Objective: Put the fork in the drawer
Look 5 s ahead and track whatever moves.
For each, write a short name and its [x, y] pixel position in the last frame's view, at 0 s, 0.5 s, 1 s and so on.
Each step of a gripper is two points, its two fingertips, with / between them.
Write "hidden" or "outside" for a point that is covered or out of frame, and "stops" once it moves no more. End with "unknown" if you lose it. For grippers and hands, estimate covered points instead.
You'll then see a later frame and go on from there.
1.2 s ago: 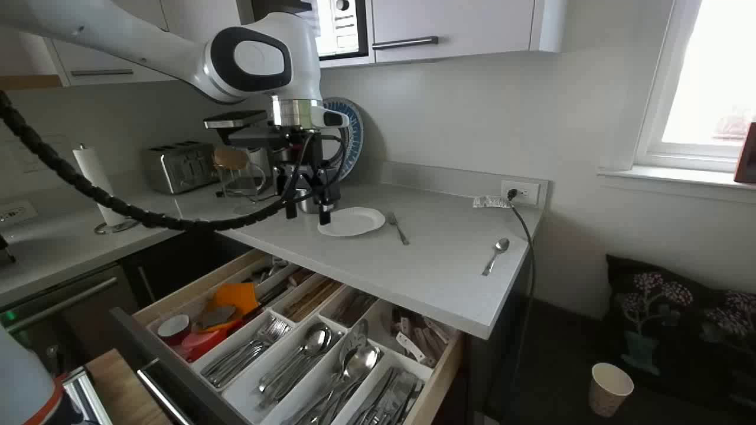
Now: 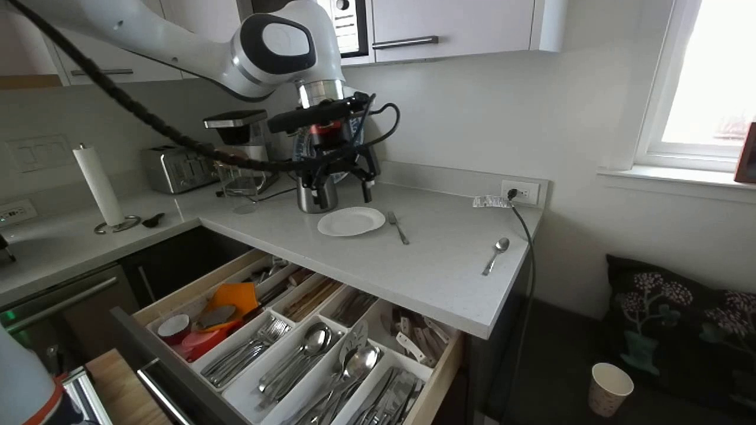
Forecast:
silver fork: [398, 228] [398, 228] [398, 228] [398, 228] [398, 228] [398, 228] [398, 228] [398, 228] [393, 226] [378, 222] [364, 225]
gripper: [368, 202]/[327, 209] [412, 195]/[376, 209] [408, 208]/[379, 220] [412, 209]/[382, 220] [405, 208]/[378, 218] [406, 219]/[379, 227] [408, 223]/[386, 230] [407, 226]/[397, 228] [394, 226]/[391, 227] [378, 221]/[375, 221] [370, 221]/[367, 221]

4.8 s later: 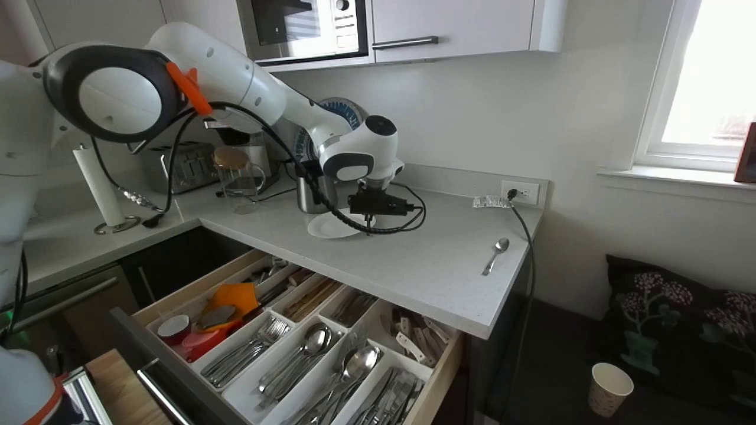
silver fork: [370, 221] [355, 231] [321, 248] [304, 262] [302, 262] [287, 272] [269, 298] [256, 329] [252, 339] [250, 345] [252, 349]
gripper: [370, 220]/[367, 220] [362, 226]/[359, 226] [321, 248]/[318, 247] [296, 270]/[294, 270] [297, 267]/[295, 267] [281, 275]/[278, 275] [264, 308]/[262, 307] [258, 328]/[255, 327] [254, 337]/[251, 336] [250, 347]/[247, 346] [256, 354]/[246, 349]

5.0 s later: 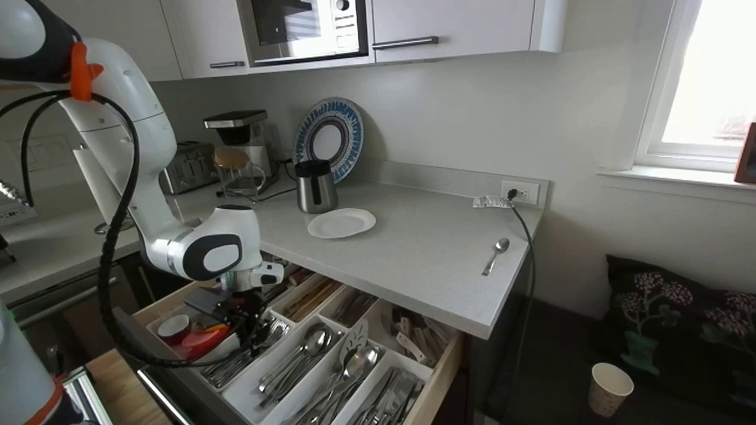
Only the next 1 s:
gripper: [256, 354]/[246, 349] [285, 312]/[260, 308] [310, 275]/[286, 277]

